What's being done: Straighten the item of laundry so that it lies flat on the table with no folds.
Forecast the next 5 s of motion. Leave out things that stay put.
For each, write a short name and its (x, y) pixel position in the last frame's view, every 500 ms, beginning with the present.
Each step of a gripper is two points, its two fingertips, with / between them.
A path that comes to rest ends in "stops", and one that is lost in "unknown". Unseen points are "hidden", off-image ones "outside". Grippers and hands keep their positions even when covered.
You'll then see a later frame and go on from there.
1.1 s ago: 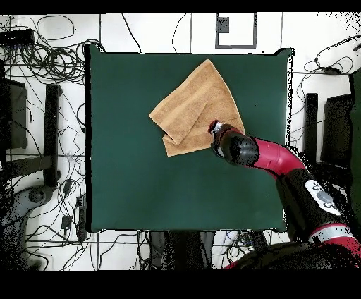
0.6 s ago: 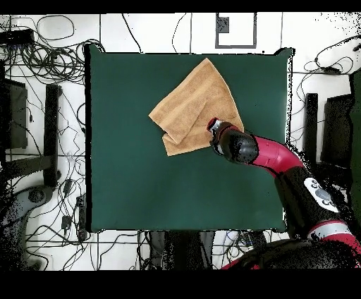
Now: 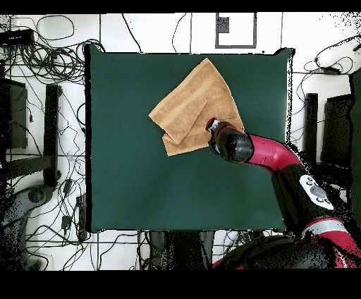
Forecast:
gripper: (217, 123)/(217, 123) (217, 124)/(217, 124) (220, 128)/(220, 128) (227, 136)/(227, 136) stops

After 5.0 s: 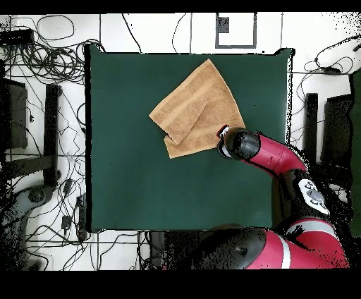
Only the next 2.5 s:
tan towel: (200, 115) (200, 115) (201, 118) (204, 127) (208, 133) (208, 133)
gripper: (230, 136)/(230, 136) (230, 137)/(230, 137) (234, 143)/(234, 143) (239, 157)/(239, 157) (243, 162)/(243, 162) (243, 162)/(243, 162)

